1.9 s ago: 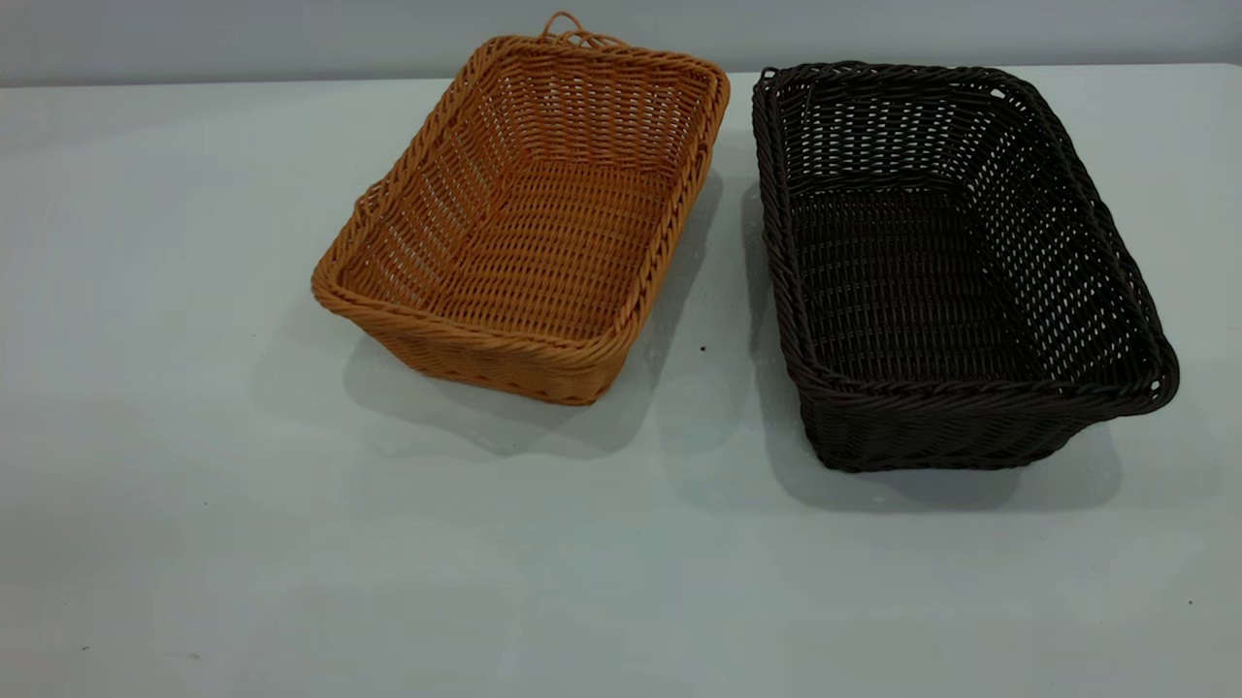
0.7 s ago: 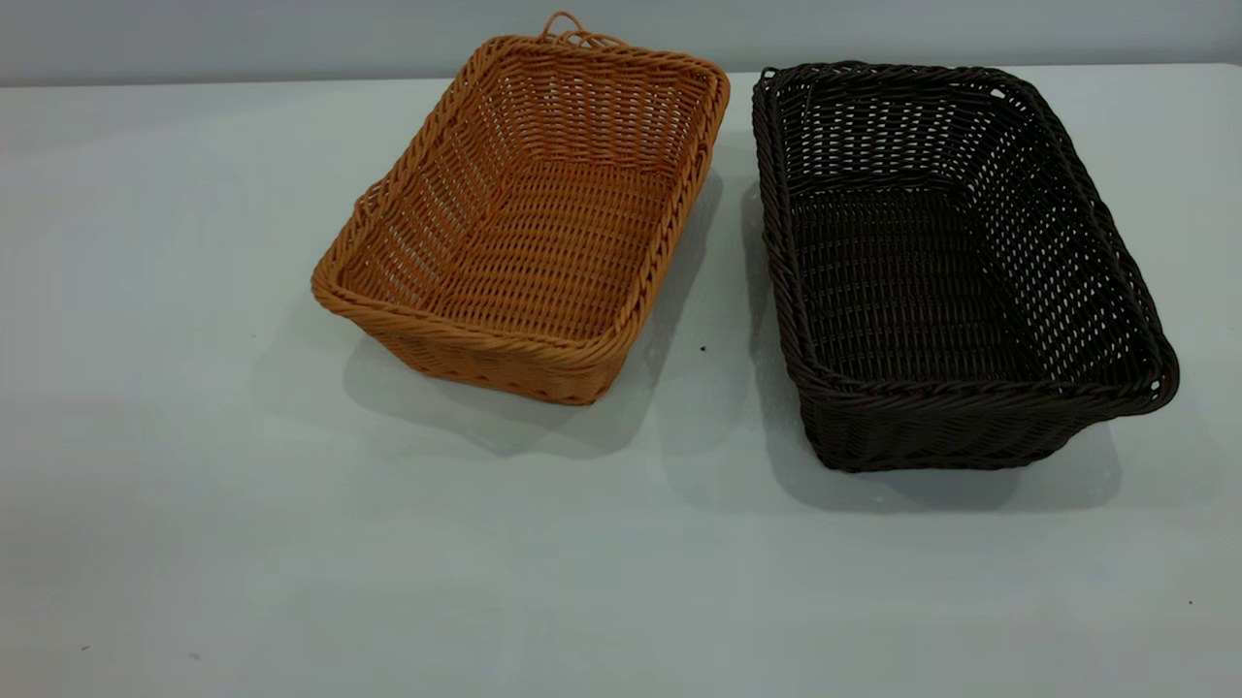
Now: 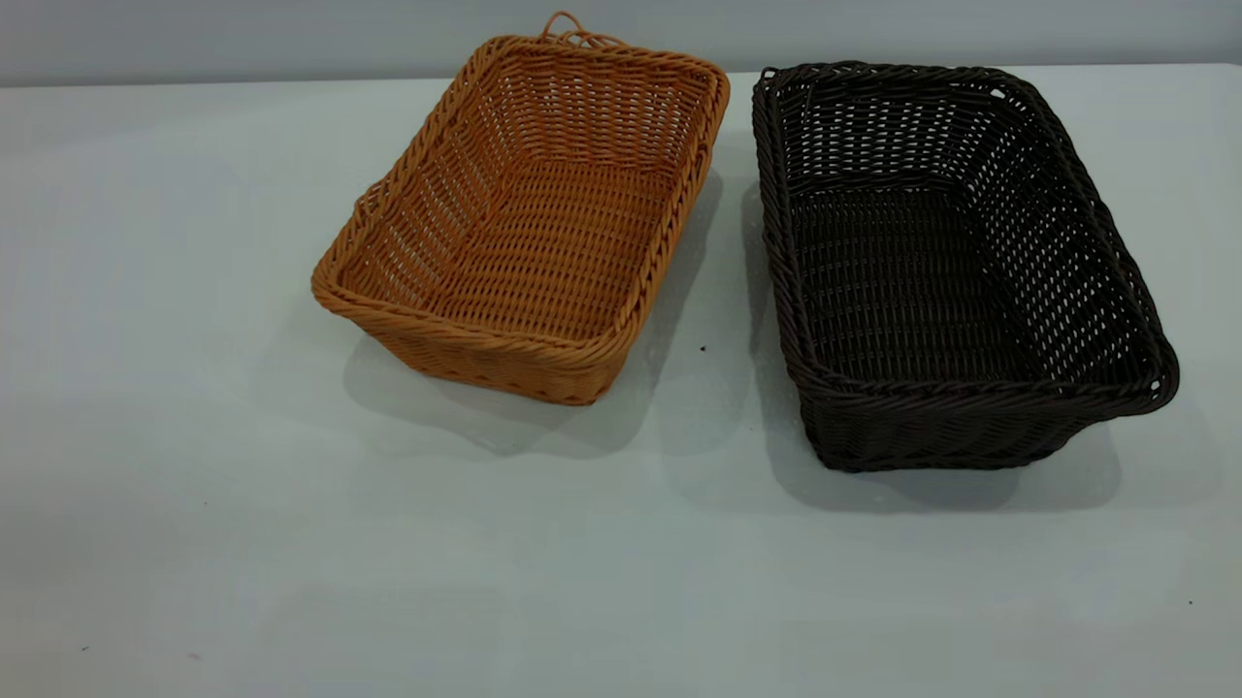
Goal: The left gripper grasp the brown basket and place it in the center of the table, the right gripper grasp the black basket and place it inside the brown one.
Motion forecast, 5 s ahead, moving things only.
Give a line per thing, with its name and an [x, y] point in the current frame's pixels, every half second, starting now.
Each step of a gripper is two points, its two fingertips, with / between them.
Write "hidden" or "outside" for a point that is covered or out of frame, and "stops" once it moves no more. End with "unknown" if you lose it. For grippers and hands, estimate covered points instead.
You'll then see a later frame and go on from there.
brown wicker basket: [530, 221] [530, 221] [530, 221] [530, 221] [530, 221] [530, 221] [510, 182] [486, 132] [470, 100] stops
robot's left gripper: outside outside outside outside [212, 95]/[291, 109] [343, 143]/[410, 161] [397, 183]/[433, 192] [402, 110]/[412, 113] outside stops
robot's right gripper: outside outside outside outside outside outside outside outside [1174, 249]/outside [1018, 378]/[1107, 471] [998, 392]/[1067, 476]

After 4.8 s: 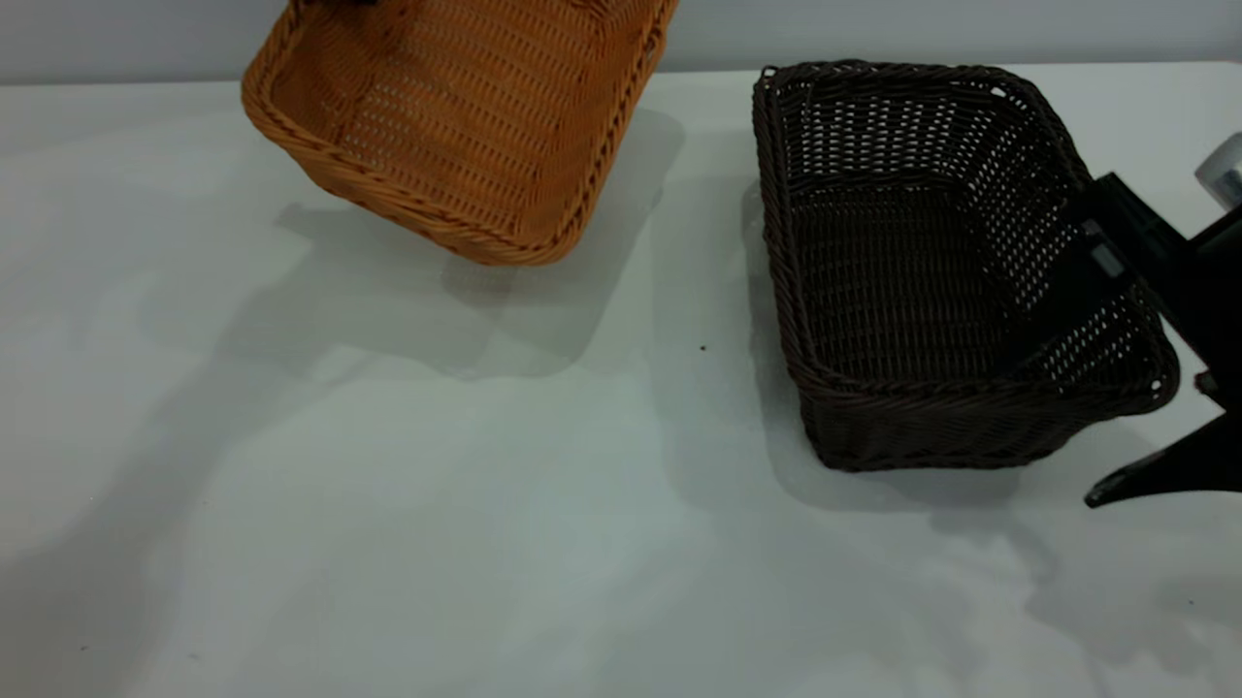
brown wicker basket: [466, 93] [466, 92] [466, 91] [466, 91] [410, 129] [400, 189] [576, 319] [607, 329] [605, 318] stops
black wicker basket: [947, 266] [947, 264] [946, 263] [943, 260] [1027, 137] [1100, 30] [1115, 10] [1107, 14] [1083, 27] [927, 94] [770, 161]
robot's left gripper: outside outside outside outside outside [335, 26]/[342, 33] [579, 184]/[579, 194] [614, 174]/[612, 201] [602, 95]/[619, 152] outside outside/[265, 1]
robot's right gripper: [1006, 397]/[1083, 484] [989, 394]/[1052, 478] [977, 380]/[1034, 463] [994, 393]/[1034, 444] [1081, 304]/[1089, 313] outside outside outside outside [1065, 68]/[1073, 77] [858, 125]/[869, 131]

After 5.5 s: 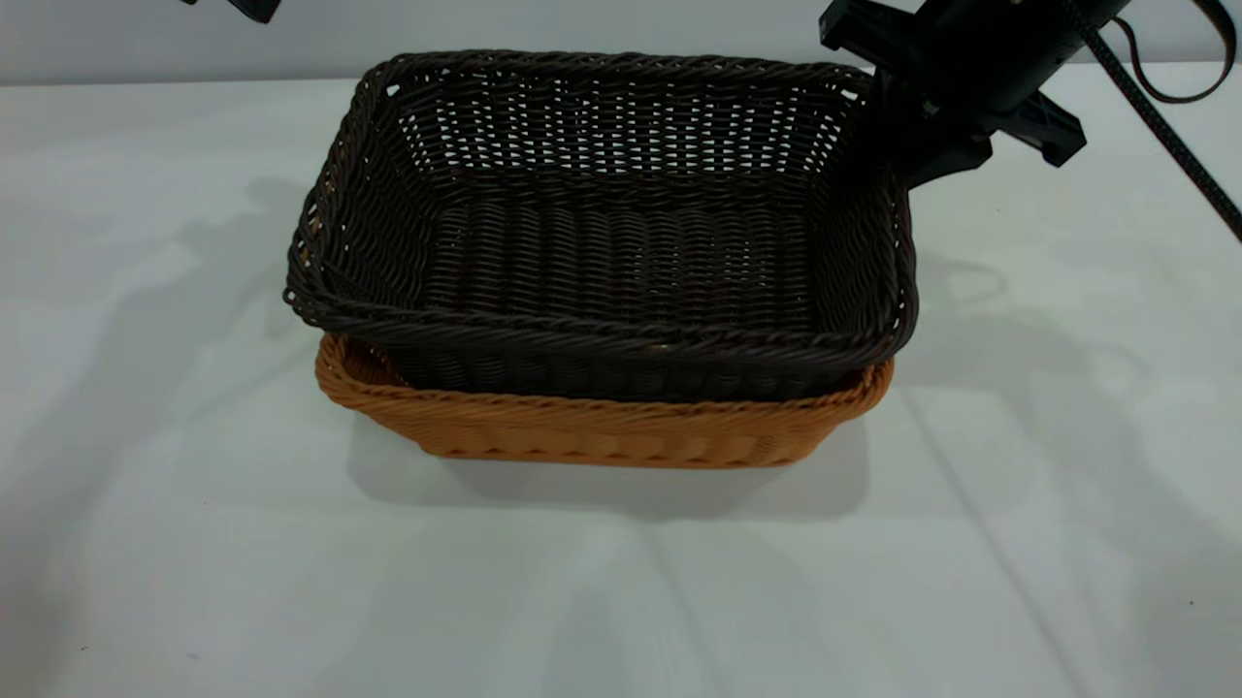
black wicker basket: [607, 231] [606, 251] stops
robot's left gripper: outside/[265, 1] outside/[265, 1] outside outside stops
robot's right gripper: [843, 192]/[853, 196] [814, 184]/[872, 210] outside/[941, 6] outside stops

